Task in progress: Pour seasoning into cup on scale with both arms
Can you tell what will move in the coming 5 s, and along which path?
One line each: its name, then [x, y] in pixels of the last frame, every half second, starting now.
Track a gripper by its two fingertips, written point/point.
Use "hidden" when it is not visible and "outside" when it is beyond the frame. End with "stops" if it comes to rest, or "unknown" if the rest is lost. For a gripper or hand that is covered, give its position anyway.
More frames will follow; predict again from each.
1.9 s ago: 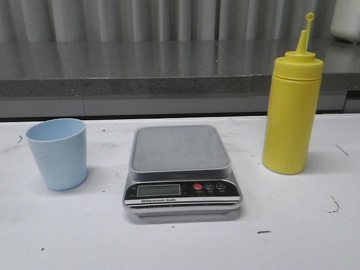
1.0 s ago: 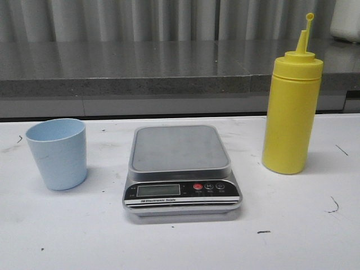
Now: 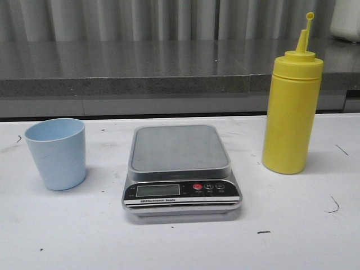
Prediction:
light blue cup: [58, 154] [58, 154] [58, 154] [58, 154] [58, 154] [58, 154] [77, 147] [132, 127] [177, 116] [174, 120] [174, 120]
robot's left gripper: outside outside outside outside outside/[29, 64] [35, 132]/[66, 137] [54, 148]/[59, 149] [89, 89]/[91, 89] [163, 112]/[165, 112] [152, 99]/[176, 102] [88, 46]/[91, 46]

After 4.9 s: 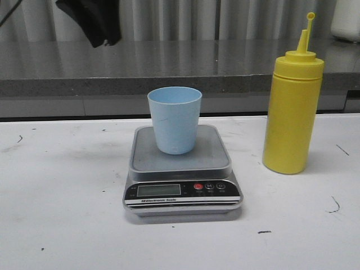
yellow squeeze bottle: [292, 110] [292, 110] [292, 110] [292, 110] [292, 110] [292, 110] [292, 110] [292, 110] [291, 109] [291, 109] [289, 89]
robot's left gripper: [104, 45]/[115, 45] outside outside outside outside stops
robot's right gripper: outside outside outside outside outside [314, 139]/[359, 138] [283, 145]/[325, 146] [273, 140]/[313, 142] [260, 130]/[297, 133] [257, 125]/[292, 130] [253, 119]/[284, 123]

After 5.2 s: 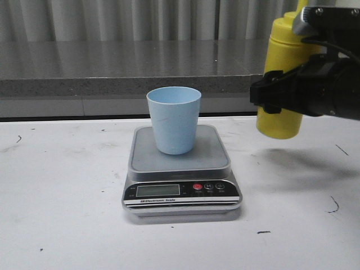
yellow squeeze bottle: [287, 73] [255, 35] [250, 7] [245, 3] [234, 23] [238, 15] [280, 0] [285, 47] [288, 95] [288, 107] [287, 110]
robot's right gripper: [253, 92]/[284, 91] [241, 59]/[253, 27] [246, 10]/outside [245, 12]/outside [205, 28]/[237, 23] [210, 19]/[242, 22] outside/[279, 5] [261, 80]/[299, 78] [257, 115]/[292, 115] [254, 120]/[288, 119] [251, 113]/[290, 112]

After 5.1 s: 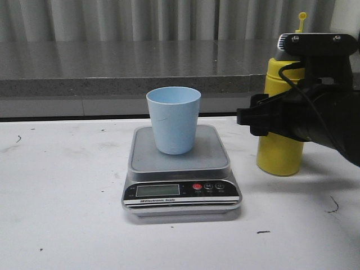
robot's right gripper: [251, 113]/[290, 112] [256, 114]/[296, 112] [262, 142]/[302, 136] [281, 158]/[313, 152] [322, 102]/[322, 102] outside outside outside stops

